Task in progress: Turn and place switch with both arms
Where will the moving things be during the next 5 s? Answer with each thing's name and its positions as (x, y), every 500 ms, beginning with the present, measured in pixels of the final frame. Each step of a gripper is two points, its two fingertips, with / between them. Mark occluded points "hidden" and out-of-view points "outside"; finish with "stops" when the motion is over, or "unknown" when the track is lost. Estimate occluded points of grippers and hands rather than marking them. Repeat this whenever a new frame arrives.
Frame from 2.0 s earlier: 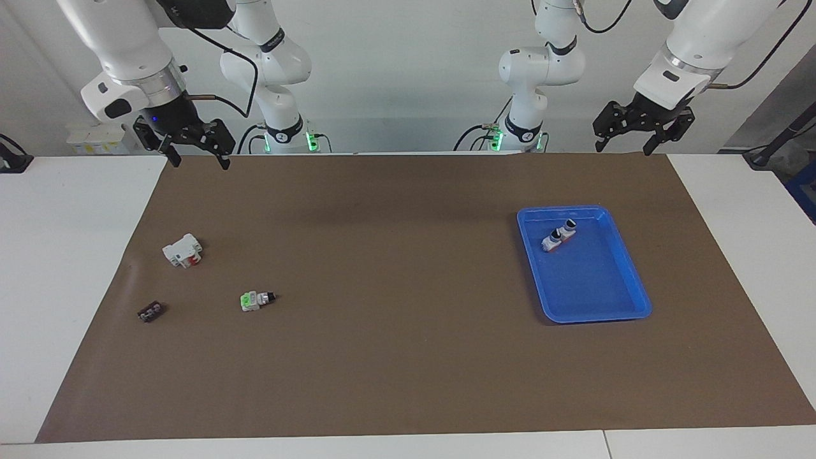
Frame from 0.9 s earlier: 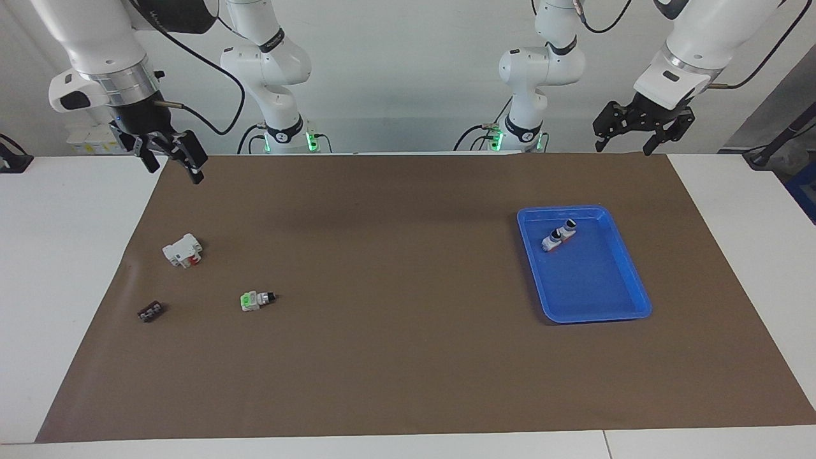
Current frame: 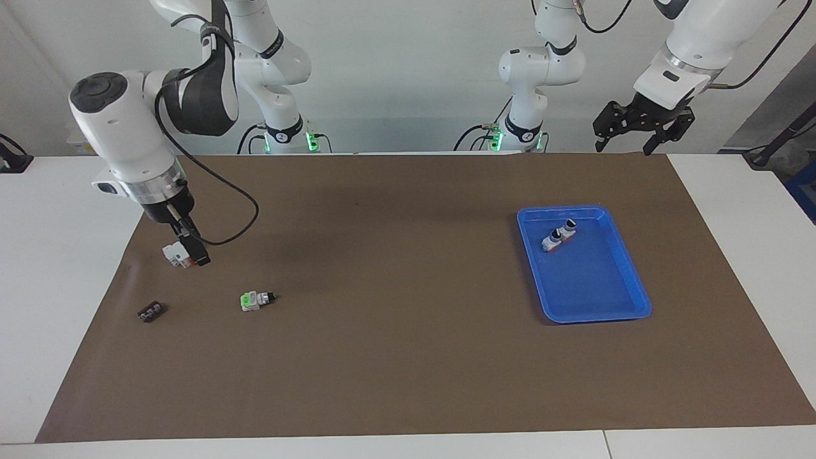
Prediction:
small green and white switch: (258, 301) (258, 301) (258, 301) (258, 301) (255, 296) (275, 278) (331, 230) (405, 169) (444, 148) (472, 139) (477, 138)
robot's left gripper: (601, 148)/(646, 151) (601, 148)/(646, 151) (601, 148)/(646, 151) (601, 148)/(646, 151) (601, 148)/(646, 151) (601, 148)/(646, 151) (598, 148)/(643, 151) (573, 145)/(614, 152) (536, 139)/(570, 144) (501, 135)/(528, 129) (504, 148)/(516, 134)
robot's right gripper: (186, 239)/(201, 268) (204, 269)/(209, 302) (226, 282)/(230, 314) (245, 284)/(250, 314) (243, 293)/(245, 306) (271, 285)/(272, 299) (319, 237)/(320, 252) (396, 181)/(400, 196) (440, 159)/(443, 174) (468, 150)/(468, 166) (470, 149)/(470, 165)

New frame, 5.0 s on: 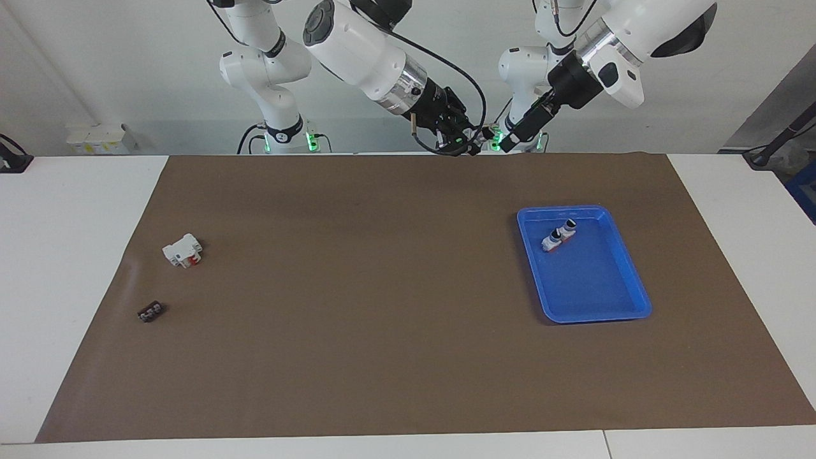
small green and white switch: (477, 138) (477, 138) (477, 138) (477, 138) (477, 138) (477, 138) (478, 138) (478, 139) (480, 140) (506, 157) (543, 191)
robot's left gripper: (504, 148)/(515, 134) (492, 141)/(501, 126) (489, 137)/(493, 125) (487, 134)/(488, 126) (487, 132)/(488, 129) (487, 131)/(489, 130) (487, 130)/(491, 131) (490, 131)/(494, 134) (492, 131)/(496, 134) (511, 141)/(515, 144) (555, 181)/(560, 183)
robot's right gripper: (470, 149)/(470, 165) (469, 149)/(470, 164) (469, 149)/(470, 164) (469, 149)/(470, 164) (469, 148)/(470, 163) (469, 148)/(470, 163) (470, 148)/(470, 164) (472, 149)/(472, 165) (473, 149)/(474, 165) (468, 150)/(469, 170) (434, 134)/(445, 161)

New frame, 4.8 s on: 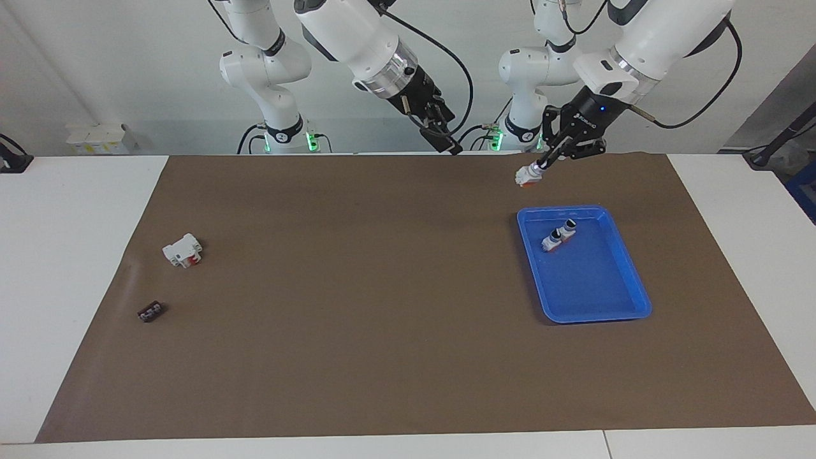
small green and white switch: (530, 173) (558, 211) (577, 237) (572, 246) stops
robot's left gripper: (543, 161)/(547, 163) (567, 197)/(572, 199) (584, 226)/(588, 228) (578, 236)/(581, 237) (570, 231)/(593, 241) (579, 210)/(618, 222) (588, 192)/(628, 194) (614, 177)/(660, 180) (618, 171)/(665, 174) (622, 164)/(668, 167) (622, 152)/(669, 155)
robot's right gripper: (447, 135)/(453, 164) (406, 151)/(423, 172) (342, 185)/(364, 198) (285, 198)/(315, 208) (217, 202)/(257, 211) (160, 198)/(205, 203) (171, 183)/(217, 187) (176, 178)/(224, 183) (167, 179)/(212, 184) stops

